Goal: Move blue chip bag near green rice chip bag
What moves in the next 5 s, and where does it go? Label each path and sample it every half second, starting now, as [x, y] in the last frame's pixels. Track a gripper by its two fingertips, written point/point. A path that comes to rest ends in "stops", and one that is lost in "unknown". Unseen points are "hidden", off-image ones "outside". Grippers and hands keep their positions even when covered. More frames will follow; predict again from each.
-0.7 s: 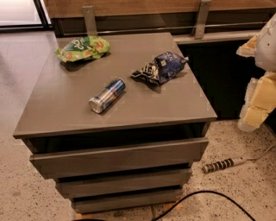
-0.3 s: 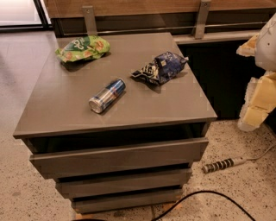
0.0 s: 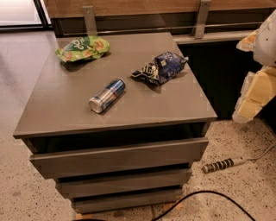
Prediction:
robot gripper: [238, 120]/[238, 47] [222, 99]/[240, 39] [212, 88]/[239, 35] [206, 82]/[236, 32] [198, 77]/[229, 32] [188, 73]/[218, 34] [179, 70]/[208, 35] [177, 70]/[203, 39] [175, 71]/[198, 44] [172, 70]/[187, 51] [172, 66]/[176, 60]

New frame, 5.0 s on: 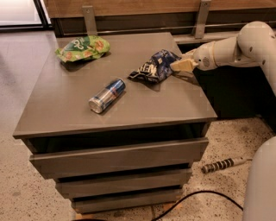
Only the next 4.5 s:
blue chip bag: [157, 66] [153, 65] [148, 59] [144, 49] [138, 46] [131, 45] [125, 46] [127, 48] [129, 49] [130, 49]
robot gripper: [172, 66]/[176, 60] [169, 63]/[172, 59] [165, 55]/[167, 53] [159, 46]/[162, 44] [152, 42]/[155, 41] [145, 42]/[147, 40] [139, 43]/[141, 41] [138, 43]/[144, 38] [145, 45]/[161, 33] [151, 47]/[176, 30]

